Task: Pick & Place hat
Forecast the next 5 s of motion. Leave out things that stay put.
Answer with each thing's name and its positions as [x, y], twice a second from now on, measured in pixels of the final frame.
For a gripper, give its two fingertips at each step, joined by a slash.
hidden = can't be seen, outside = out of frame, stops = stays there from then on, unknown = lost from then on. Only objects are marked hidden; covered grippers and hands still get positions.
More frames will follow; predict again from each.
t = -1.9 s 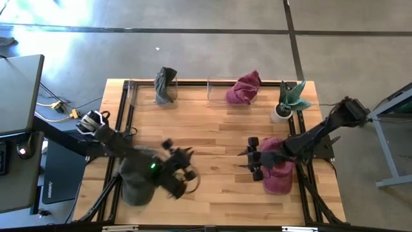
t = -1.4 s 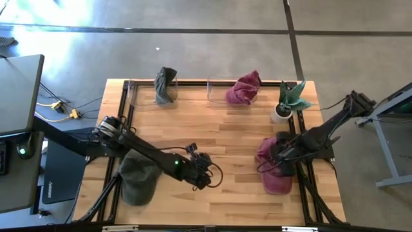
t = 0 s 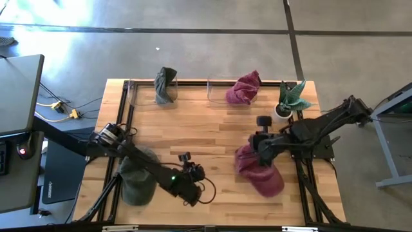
maroon baseball cap: [259, 169] [259, 169] [259, 169] [229, 136] [241, 166] [232, 162] [229, 150] [230, 160] [229, 160] [225, 160] [218, 159]
robot's left gripper: [200, 165]/[201, 167] [199, 166]/[200, 168] [200, 165]/[201, 168] [195, 164]/[196, 166] [197, 170]/[198, 172] [196, 169]/[197, 171] [189, 166]/[190, 169] [198, 175]/[199, 177] [209, 176]/[209, 179] [223, 171]/[224, 174] [219, 173]/[220, 175]
robot's right gripper: [249, 141]/[249, 141] [259, 162]/[255, 155] [256, 159]/[254, 156] [238, 135]/[238, 134] [252, 175]/[251, 174] [236, 146]/[236, 145] [236, 164]/[236, 163] [247, 182]/[244, 177] [252, 182]/[248, 174] [233, 185]/[233, 184] [241, 164]/[241, 164]

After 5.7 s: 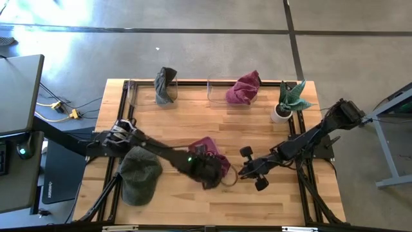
maroon baseball cap: [209, 158] [209, 157] [213, 155] [220, 157] [217, 160] [214, 163] [215, 162] [215, 159] [223, 159] [222, 160] [218, 158]
robot's left gripper: [212, 164]/[213, 166] [235, 160]/[235, 160] [214, 172]/[214, 172] [210, 175]/[210, 175] [227, 169]/[227, 169] [220, 173]/[220, 173] [209, 171]/[209, 171] [211, 173]/[211, 173] [220, 169]/[220, 169] stops
robot's right gripper: [239, 174]/[239, 174] [244, 175]/[244, 175] [228, 164]/[228, 164] [238, 165]/[238, 165] [241, 169]/[241, 169] [242, 173]/[242, 173] [233, 186]/[230, 180] [232, 171]/[232, 170] [242, 171]/[242, 171] [238, 177]/[236, 172] [231, 178]/[229, 173]

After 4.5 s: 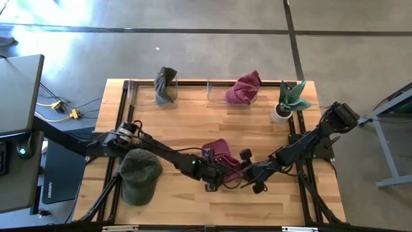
maroon baseball cap: [222, 160] [218, 158] [221, 158] [227, 157] [228, 157] [229, 159] [230, 165] [230, 169] [229, 165] [231, 164] [230, 161]
robot's left gripper: [219, 168]/[219, 168] [219, 169]/[219, 169] [217, 173]/[217, 173] [220, 172]/[220, 172] [226, 167]/[226, 167] [223, 163]/[223, 163] [231, 173]/[231, 173] [226, 182]/[226, 182] [225, 174]/[225, 174] [228, 182]/[226, 190] [224, 182]/[222, 188]
robot's right gripper: [238, 177]/[236, 172] [231, 178]/[229, 173] [236, 175]/[236, 175] [244, 169]/[243, 168] [243, 180]/[238, 172] [240, 179]/[239, 178] [243, 189]/[242, 187] [244, 183]/[243, 181] [239, 184]/[236, 179] [250, 172]/[248, 162] [253, 176]/[250, 167]

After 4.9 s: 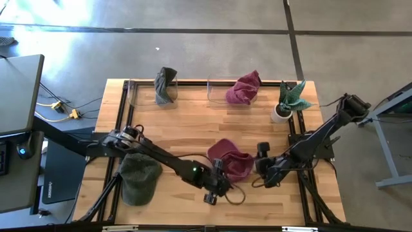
maroon baseball cap: [230, 161] [230, 159] [229, 157] [228, 156] [229, 155] [233, 136] [235, 98] [227, 85] [236, 83] [235, 88] [235, 90]
robot's left gripper: [226, 179]/[224, 187] [223, 176]/[220, 181] [228, 170]/[228, 171] [228, 168]/[228, 168] [228, 165]/[227, 168] [203, 142]/[204, 148] [196, 151]/[198, 157] [203, 155]/[204, 161] stops
robot's right gripper: [252, 171]/[251, 161] [251, 183]/[246, 175] [248, 177]/[244, 170] [244, 173]/[242, 170] [244, 177]/[243, 177] [237, 152]/[237, 151] [239, 91]/[239, 91] [226, 74]/[227, 73] [232, 72]/[232, 71] [238, 74]/[241, 71] [226, 89]/[227, 85]

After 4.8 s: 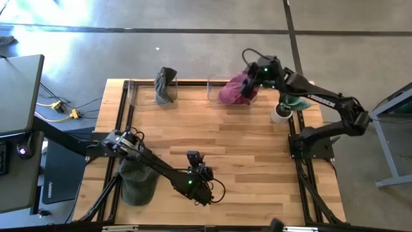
dark green baseball cap: [140, 175] [140, 175] [140, 175] [140, 175] [140, 175] [140, 175] [140, 175] [140, 175] [145, 171] [163, 158] [191, 145]
robot's left gripper: [203, 156]/[205, 162] [203, 154]/[205, 160] [203, 155]/[204, 161] [197, 166]/[199, 173] [159, 175]/[159, 183] [143, 168]/[145, 181] [147, 158]/[148, 167] [132, 151]/[133, 162] [138, 155]/[138, 159] [172, 137]/[172, 137] [188, 165]/[188, 165]
robot's right gripper: [238, 79]/[242, 72] [227, 97]/[227, 97] [233, 98]/[233, 97] [240, 147]/[239, 146] [243, 158]/[243, 157] stops

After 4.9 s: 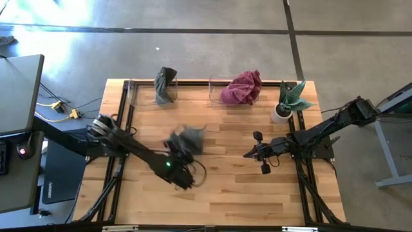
dark green baseball cap: [187, 141] [208, 159] [215, 167] [222, 170] [223, 168] [213, 164] [212, 160] [212, 156] [211, 152] [212, 148] [213, 149]
robot's left gripper: [181, 149]/[181, 149] [206, 182]/[206, 183] [215, 170]/[214, 178] [237, 172]/[237, 176] [223, 170]/[224, 173] [204, 163]/[205, 167] [218, 171]/[219, 175] [218, 162]/[219, 165] stops
robot's right gripper: [243, 157]/[243, 157] [242, 156]/[242, 155] [243, 157]/[243, 156] [243, 154]/[243, 154] [242, 173]/[242, 173] [238, 169]/[238, 169] [240, 173]/[240, 173] [235, 173]/[235, 171] [234, 146]/[235, 142] [231, 147]/[232, 138] [226, 140]/[226, 138]

